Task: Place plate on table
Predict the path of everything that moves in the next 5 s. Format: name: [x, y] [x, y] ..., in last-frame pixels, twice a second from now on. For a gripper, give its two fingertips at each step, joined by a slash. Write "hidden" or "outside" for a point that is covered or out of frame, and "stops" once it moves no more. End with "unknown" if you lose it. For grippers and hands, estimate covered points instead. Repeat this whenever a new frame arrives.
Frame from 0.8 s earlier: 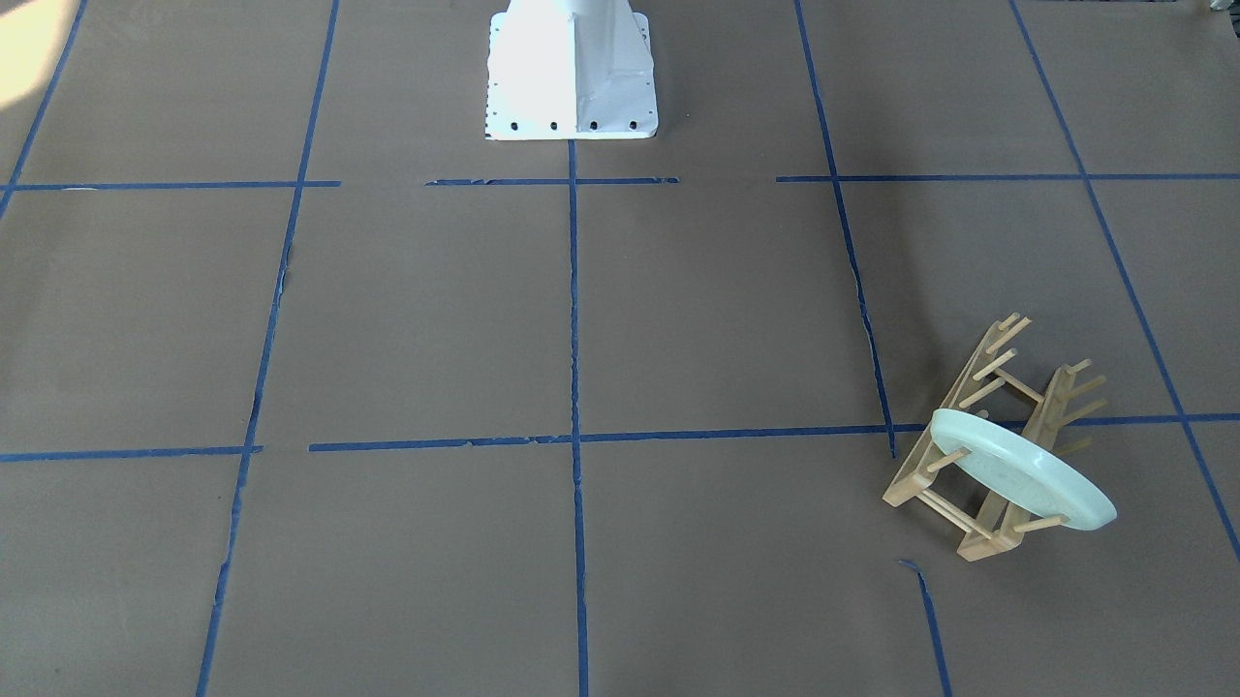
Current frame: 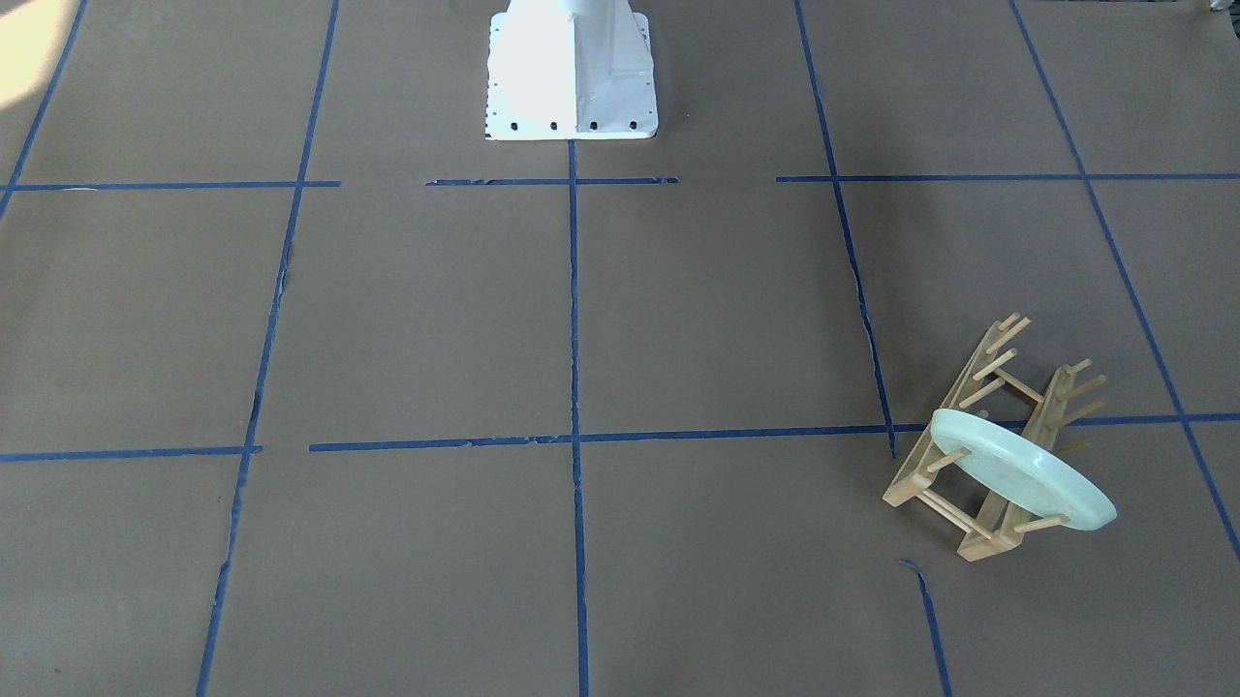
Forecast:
light blue plate: [1023, 469] [1023, 469] [1023, 469] [1023, 469] [1023, 469] [1023, 468] [1025, 463] [1009, 449] [911, 395] [779, 348] [738, 318]
robot's left gripper: outside outside outside [1130, 425]/[1138, 455] [1084, 459]/[1103, 491] [1083, 473]/[1100, 501] [1082, 487]/[1085, 492] [1077, 470]/[1077, 470] [983, 427]/[983, 428] [740, 378]/[739, 379] [691, 335]/[690, 336]

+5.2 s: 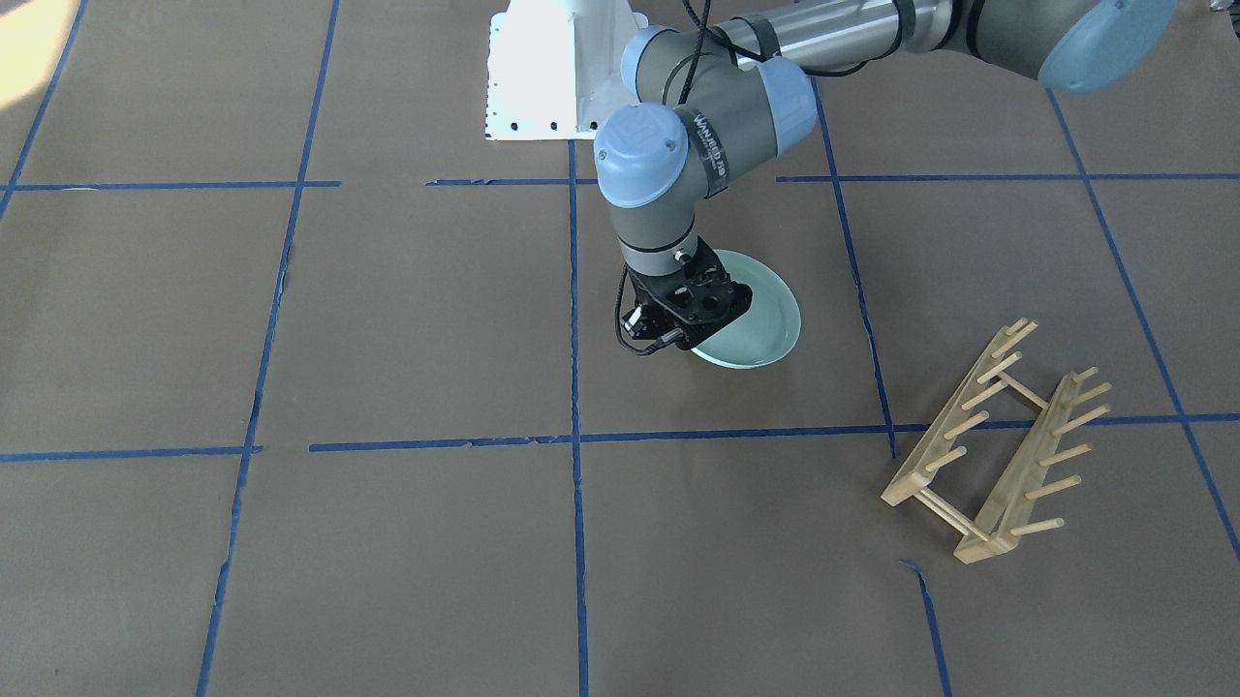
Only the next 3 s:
robot's left gripper: [689, 334]/[687, 335] [700, 318]/[683, 327] [811, 310]/[737, 319] [1181, 350]/[1080, 333] outside outside outside

